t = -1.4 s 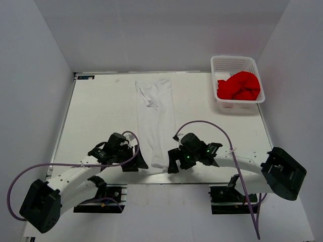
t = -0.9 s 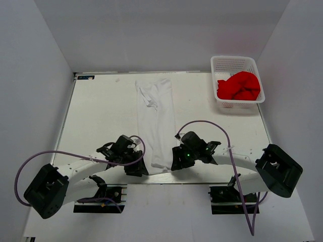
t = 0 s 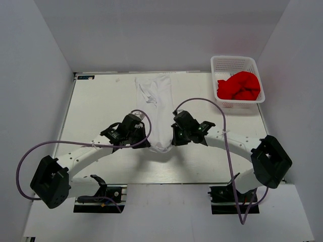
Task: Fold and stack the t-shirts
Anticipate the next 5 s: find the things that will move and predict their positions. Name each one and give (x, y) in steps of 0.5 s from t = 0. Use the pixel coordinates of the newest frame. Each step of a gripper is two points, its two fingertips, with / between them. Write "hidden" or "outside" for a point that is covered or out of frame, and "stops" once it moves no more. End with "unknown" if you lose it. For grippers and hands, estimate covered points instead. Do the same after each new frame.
white t-shirt: (156, 113) (156, 107) (156, 104) (155, 103) (155, 103) (155, 103) (155, 103) (155, 103) (156, 105) (159, 119) (160, 127)
robot's left gripper: (150, 145)/(150, 145) (145, 113)/(145, 113) (141, 106)/(141, 106) (131, 95)/(144, 90) (129, 121)/(143, 116) (139, 131)/(146, 129) (143, 131)/(143, 131) (143, 131)/(143, 131) (143, 131)/(143, 131) (140, 142)/(140, 142) (139, 130)/(139, 130)
robot's right gripper: (173, 143)/(173, 143) (171, 112)/(171, 112) (168, 103)/(168, 103) (160, 94)/(173, 94) (167, 115)/(180, 114) (168, 125)/(178, 125) (172, 128)/(174, 128) (174, 125)/(178, 125) (175, 125)/(175, 125) (181, 139)/(181, 139) (181, 126)/(181, 126)

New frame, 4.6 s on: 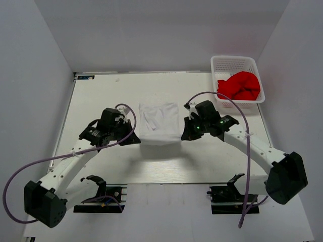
white t-shirt: (159, 124) (160, 126) (160, 121) (158, 116) (156, 114) (157, 114) (157, 115) (152, 112) (115, 101) (96, 92) (93, 91)
robot's left gripper: (140, 141)/(140, 141) (140, 125)/(140, 125) (139, 110)/(139, 110) (137, 103)/(137, 103) (128, 100)/(141, 95) (134, 113)/(146, 108) (135, 114)/(145, 110) (137, 110)/(137, 110) (100, 98)/(100, 98) (82, 91)/(82, 91) (70, 86)/(84, 86)
robot's right gripper: (182, 138)/(182, 138) (182, 123)/(182, 123) (180, 107)/(180, 107) (175, 99)/(175, 99) (171, 98)/(184, 98) (162, 106)/(171, 105) (159, 110)/(167, 111) (162, 102)/(170, 101) (174, 101)/(184, 101) (179, 106)/(190, 106) (178, 104)/(189, 105)

